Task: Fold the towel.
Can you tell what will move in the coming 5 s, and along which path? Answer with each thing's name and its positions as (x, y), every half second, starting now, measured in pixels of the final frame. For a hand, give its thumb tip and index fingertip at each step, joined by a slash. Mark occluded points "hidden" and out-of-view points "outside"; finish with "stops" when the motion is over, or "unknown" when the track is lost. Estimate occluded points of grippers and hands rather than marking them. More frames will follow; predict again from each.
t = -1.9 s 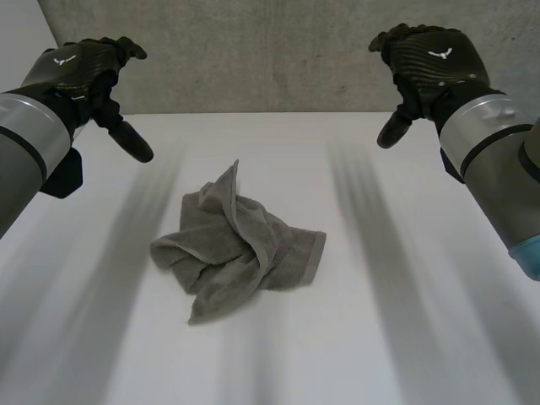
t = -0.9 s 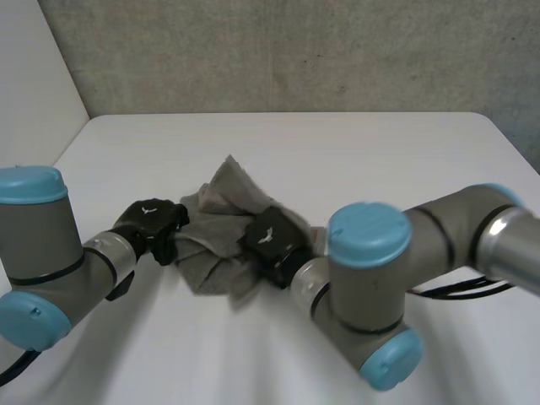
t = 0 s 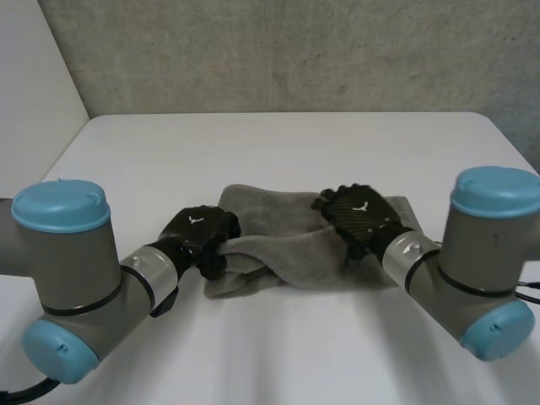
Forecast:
grey towel: (310, 239) (307, 224) (300, 187) (292, 200) (285, 212) (270, 221) (264, 224) (263, 224) (270, 224) (277, 224) (285, 224)
left hand: (216, 273)/(236, 235) (212, 246)/(233, 208) (213, 162)/(228, 128) (189, 191)/(203, 158) (166, 220)/(178, 187) (161, 250)/(175, 216) (158, 263)/(174, 229) (154, 264)/(169, 230) (160, 268)/(176, 236) (170, 275)/(187, 244) (179, 281)/(197, 252)
right hand: (347, 265)/(314, 206) (325, 243)/(289, 198) (331, 156)/(310, 131) (336, 185)/(312, 160) (341, 213)/(315, 190) (351, 260)/(323, 220) (360, 258)/(338, 240) (359, 257)/(337, 240) (380, 251)/(360, 232) (408, 244)/(390, 223) (436, 236)/(420, 214)

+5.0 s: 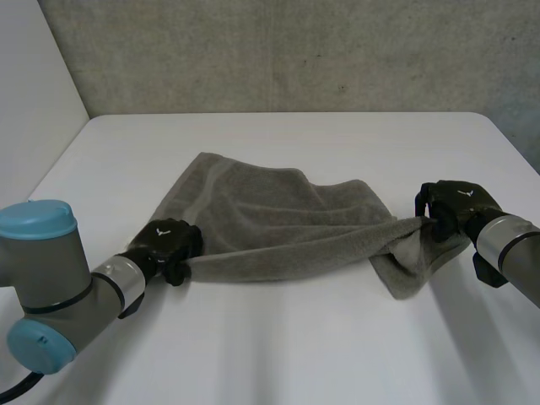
grey towel: (285, 224) (270, 150) (255, 77) (240, 4) (255, 184) (258, 202) (258, 202) (264, 193) (270, 184) (275, 178) (279, 180)
left hand: (179, 281)/(197, 252) outside outside outside (154, 196)/(166, 169) (155, 247)/(170, 218) (152, 252)/(167, 225) (138, 239)/(152, 212) (124, 226)/(138, 199) (114, 209)/(126, 182) (118, 173)/(130, 150)
right hand: (436, 236)/(420, 214) outside outside outside (356, 196)/(330, 164) (374, 268)/(331, 208) (386, 243)/(364, 195) (411, 219)/(393, 178) (436, 194)/(421, 161) (457, 166)/(445, 139) (462, 125)/(448, 99)

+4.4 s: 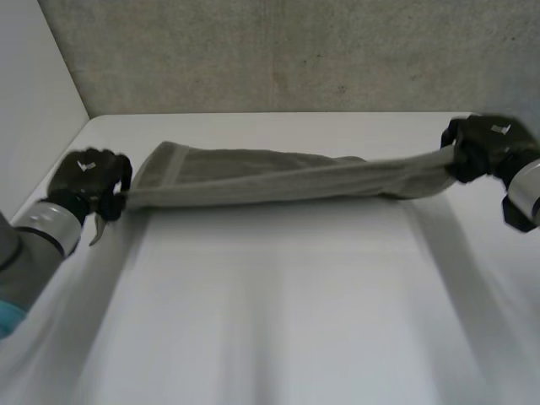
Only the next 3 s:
grey towel: (274, 177) (278, 179) (283, 181) (284, 198) (284, 215) (286, 225) (291, 210)
left hand: (113, 216)/(126, 189) (117, 180)/(130, 156) (121, 144)/(133, 123) (123, 175)/(138, 152) (126, 205)/(144, 180) (136, 221)/(153, 196) (165, 186)/(175, 168)
right hand: (456, 175)/(445, 147) (461, 133)/(448, 107) (466, 91)/(451, 68) (470, 134)/(453, 113) (474, 177)/(455, 159) (469, 205)/(451, 188) (438, 181)/(426, 161)

